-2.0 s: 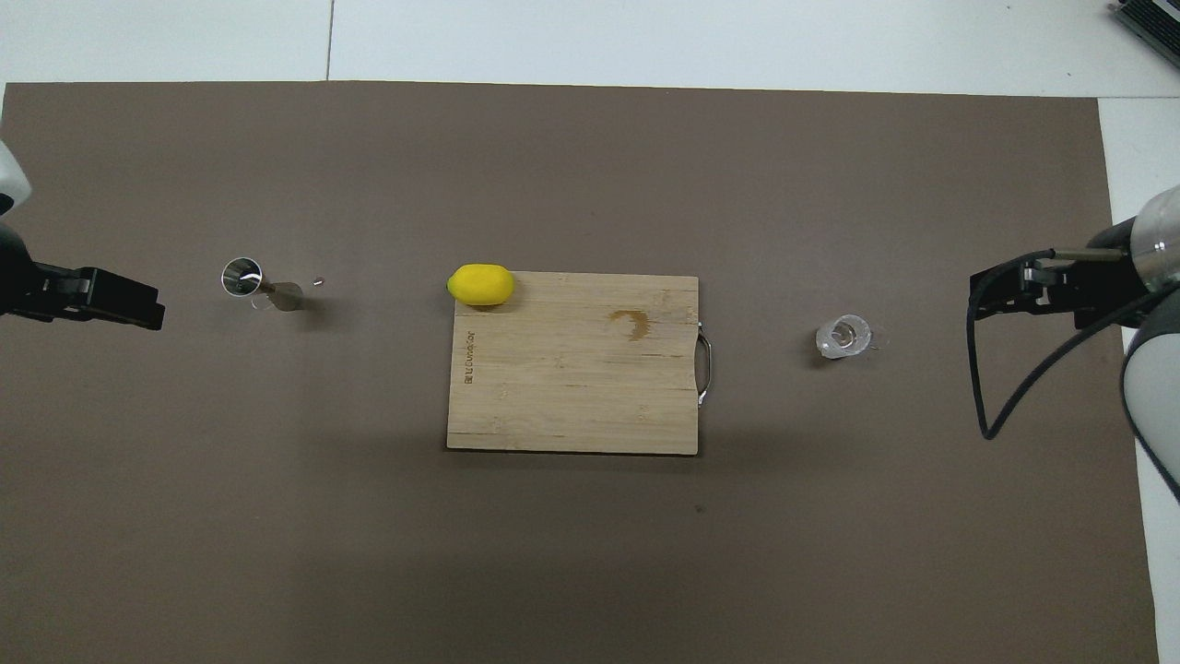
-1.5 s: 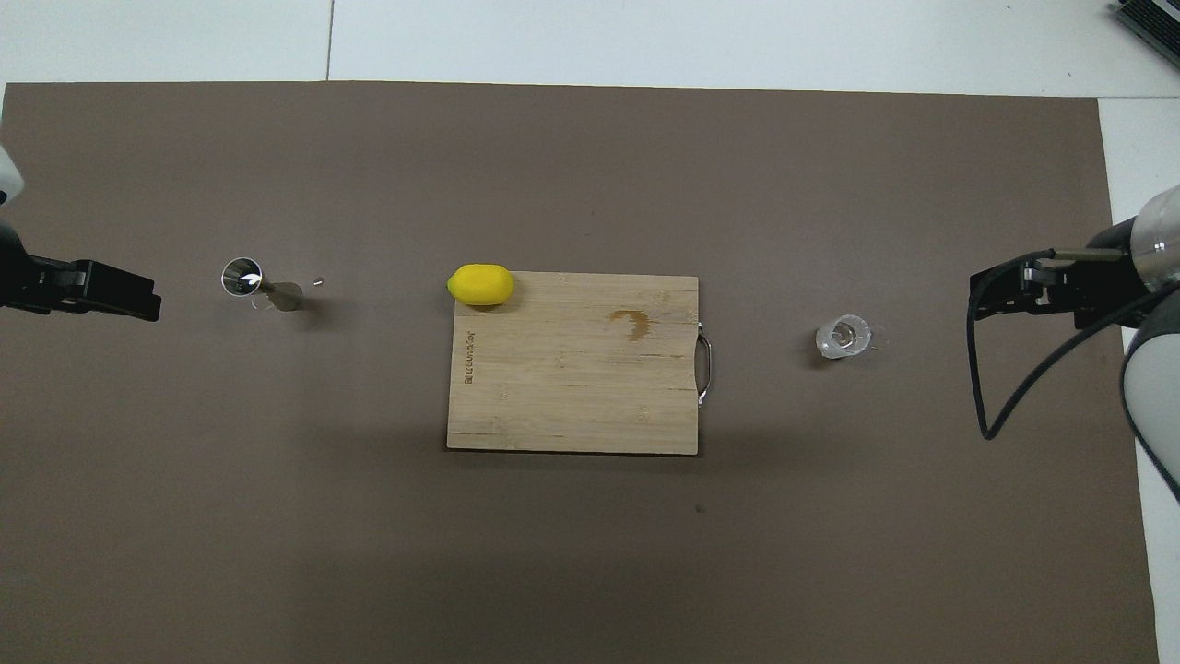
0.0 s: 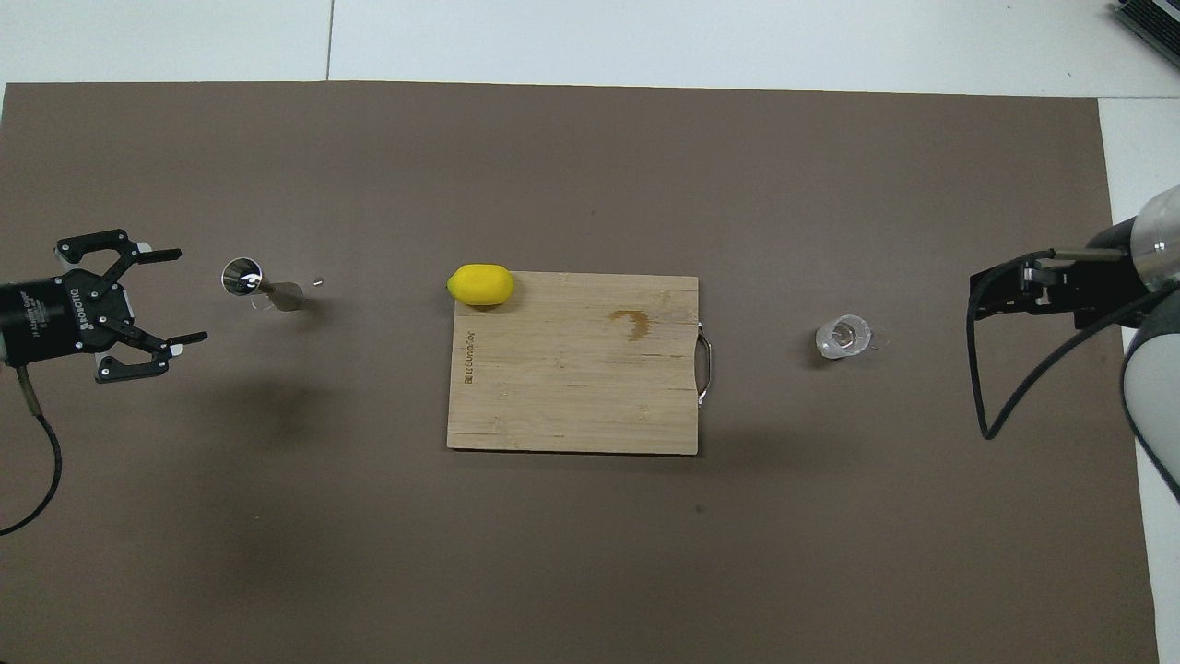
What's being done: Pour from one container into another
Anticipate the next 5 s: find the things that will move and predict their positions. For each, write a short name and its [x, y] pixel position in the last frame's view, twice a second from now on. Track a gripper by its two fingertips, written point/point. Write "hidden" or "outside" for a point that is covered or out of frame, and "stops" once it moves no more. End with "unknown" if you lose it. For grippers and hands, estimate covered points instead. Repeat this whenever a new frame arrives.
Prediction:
metal jigger: [262, 286] [262, 286] [262, 286] [262, 286] [262, 286] [262, 285] [263, 279] [296, 253] [386, 244] [531, 259] [619, 282]
robot's left gripper: [175, 254]/[199, 330] [187, 263]/[227, 324] [201, 262]/[242, 310] [220, 253]/[263, 298] [219, 248]/[260, 287] [224, 248]/[260, 282] [236, 247]/[260, 270] [276, 211]/[298, 240] [406, 203]/[424, 239] [534, 228]/[554, 263] [620, 257]/[644, 288]
robot's right gripper: [1077, 316]/[977, 308] [1077, 316]/[977, 308] [1077, 316]/[977, 308] [1077, 316]/[977, 308] [1077, 316]/[977, 308] [1077, 316]/[977, 308] [1077, 316]/[977, 308] [1077, 316]/[977, 308] [1077, 316]/[977, 308] [1077, 316]/[977, 308] [1106, 319]/[1007, 306]

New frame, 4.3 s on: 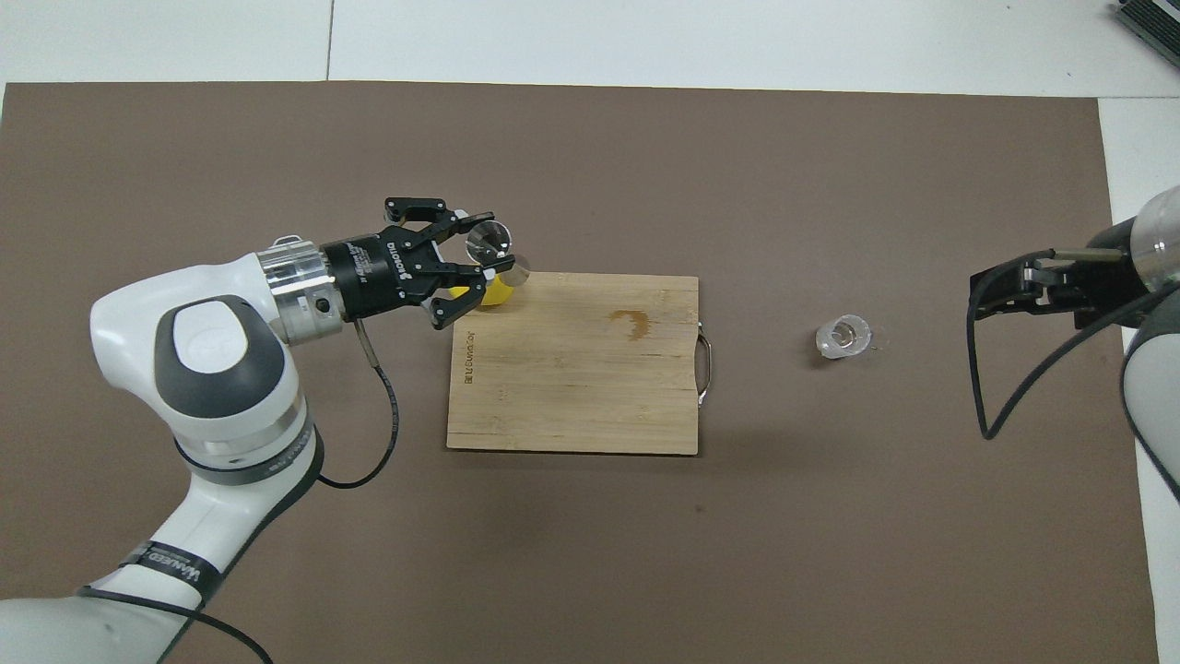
metal jigger: [498, 255] [594, 269] [639, 288] [657, 295] [672, 312] [666, 312] [655, 321] stops
robot's left gripper: [493, 217]/[511, 254] [599, 244]/[622, 277] [640, 256]/[663, 287] [664, 274]/[685, 307] [670, 285]/[692, 318] [663, 285]/[685, 317] [649, 277]/[685, 333] [648, 273]/[687, 334] [652, 231]/[699, 301] [500, 121]/[549, 197] [363, 80]/[391, 165]
robot's right gripper: [1077, 316]/[977, 308] [1094, 318]/[995, 307] [1094, 314]/[999, 303] [1060, 329]/[971, 289] [975, 332]/[922, 261] [924, 334]/[900, 261] [889, 347]/[876, 278] [881, 350]/[870, 283] [870, 360]/[861, 297] [855, 369]/[846, 307] [843, 365]/[836, 314]

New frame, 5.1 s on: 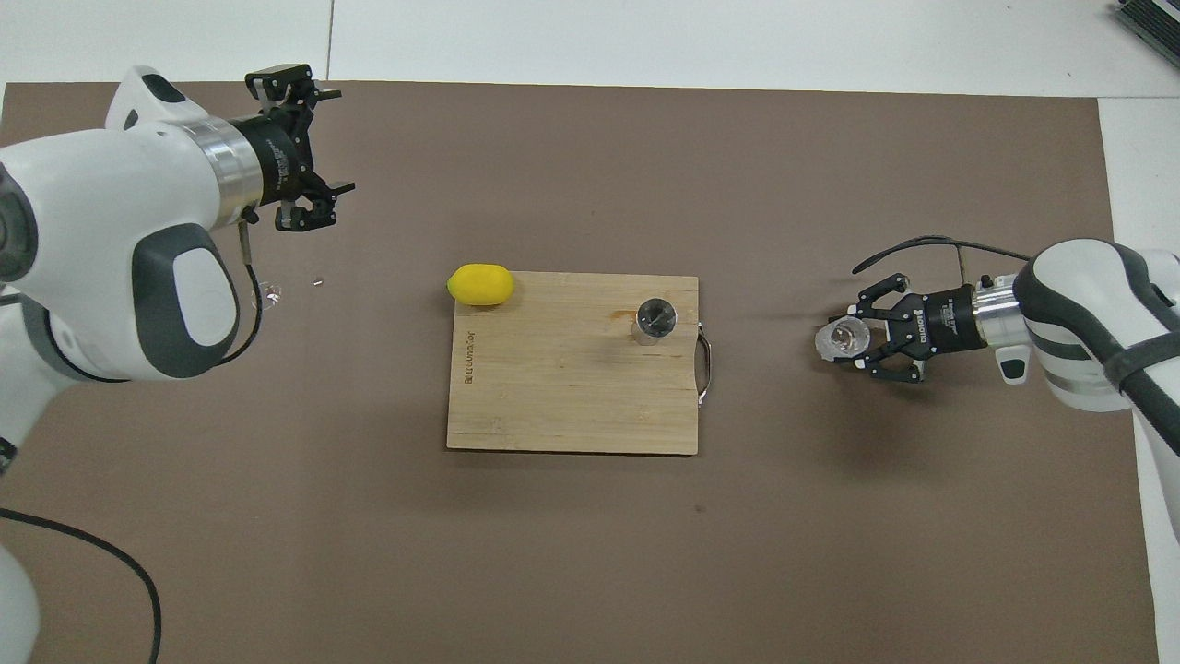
small clear glass: [843, 339] [839, 327] [779, 305] [719, 283] [688, 279] [689, 291] [682, 303] hidden hidden hidden hidden
robot's left gripper: [329, 93]/[345, 178] [245, 149]/[205, 220] [203, 222]/[116, 254] [148, 331]/[45, 323] [122, 329]/[17, 325] [116, 323]/[9, 318] [116, 327]/[11, 323] [122, 329]/[17, 324] stops
robot's right gripper: [836, 357]/[831, 321] [827, 335]/[823, 299] [763, 310]/[761, 272] [714, 305]/[714, 266] [693, 303]/[690, 264] [701, 313]/[695, 274] [694, 315]/[683, 276] stops

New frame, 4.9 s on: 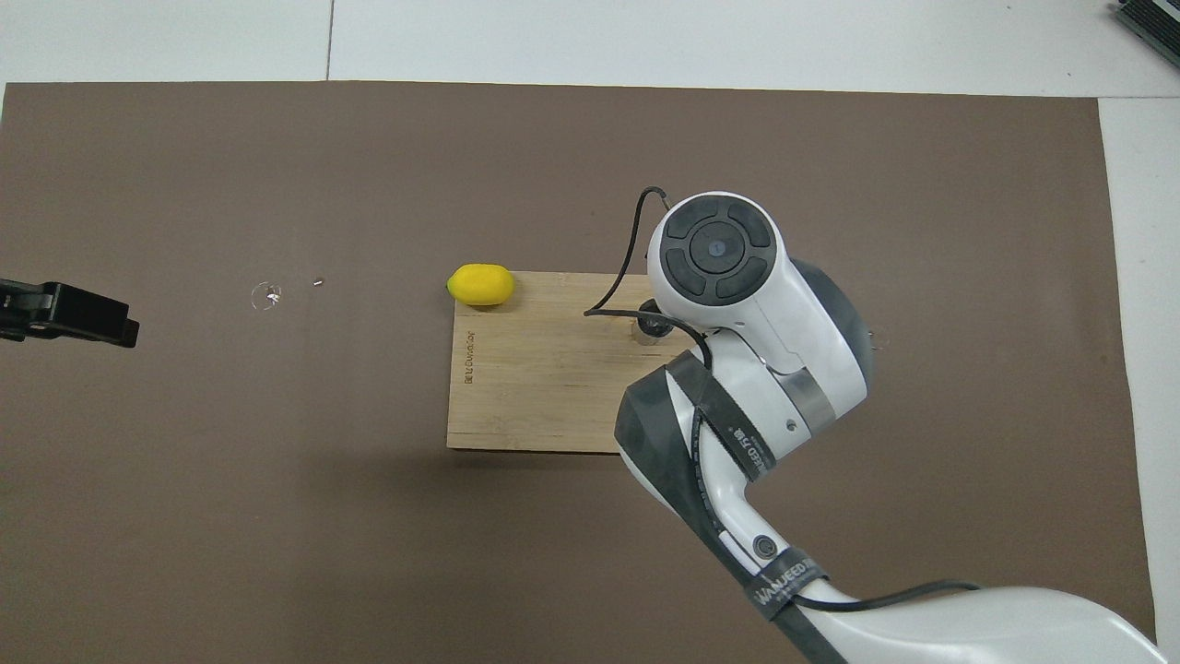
small clear glass: hidden [685, 306] [700, 294] [745, 288] [817, 316] [826, 340] stops
robot's right gripper: [702, 317]/[689, 279] [702, 320]/[693, 281] [705, 318]/[700, 280] [760, 313]/[757, 277] [813, 336]/[810, 301] [820, 359]/[816, 325] [844, 371]/[837, 308] [898, 368]/[877, 303] [884, 354]/[827, 313] [951, 317]/[871, 297] [1030, 308]/[937, 289]

